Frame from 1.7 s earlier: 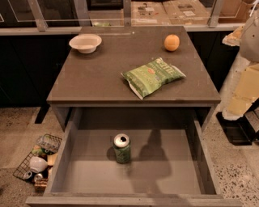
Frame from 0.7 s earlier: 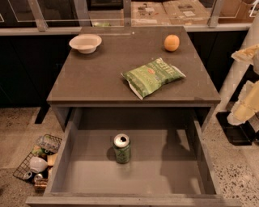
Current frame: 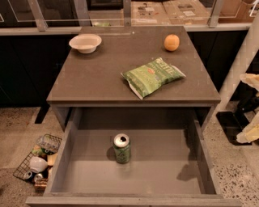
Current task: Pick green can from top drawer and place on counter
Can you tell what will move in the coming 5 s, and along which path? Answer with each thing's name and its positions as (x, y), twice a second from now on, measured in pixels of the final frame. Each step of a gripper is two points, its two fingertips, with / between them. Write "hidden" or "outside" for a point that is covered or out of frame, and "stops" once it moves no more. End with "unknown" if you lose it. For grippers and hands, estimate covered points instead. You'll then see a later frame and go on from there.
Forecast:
robot gripper: (238, 139)/(241, 77) (227, 148)/(225, 83) (219, 153)/(216, 89) (209, 160)/(209, 98) (195, 171)/(198, 111) (176, 172)/(183, 117) (162, 174)/(172, 123) (151, 173)/(162, 124) (141, 171)/(151, 124) (131, 168)/(141, 124) (125, 162)/(133, 126)

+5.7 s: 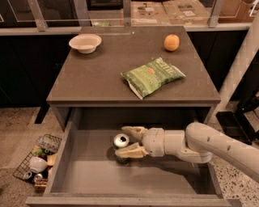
green can: (122, 148) (122, 146) (121, 147) (120, 146) (119, 146) (126, 139) (129, 119) (119, 86) (109, 53) (103, 32) (102, 31)
robot gripper: (116, 153)/(123, 129) (116, 150)/(121, 130) (115, 151)/(121, 131) (114, 150)/(120, 129) (114, 150)/(118, 128) (120, 145)/(124, 119) (121, 124)/(127, 97) (109, 88)/(117, 63) (98, 53)/(106, 29) (90, 29)/(100, 6) (88, 28)/(98, 6)

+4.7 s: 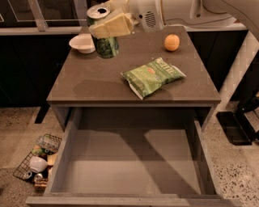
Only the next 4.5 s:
green can: (103, 32) (106, 30) (121, 25) (133, 23) (136, 25) (130, 32) (125, 39) (124, 44) stops
robot gripper: (90, 30)/(100, 6) (94, 26)/(104, 5) (110, 19)/(119, 4) (123, 17)/(132, 5) (126, 19)/(135, 8) (121, 27)/(130, 16) (117, 35)/(125, 24) (116, 39)/(124, 29) stops

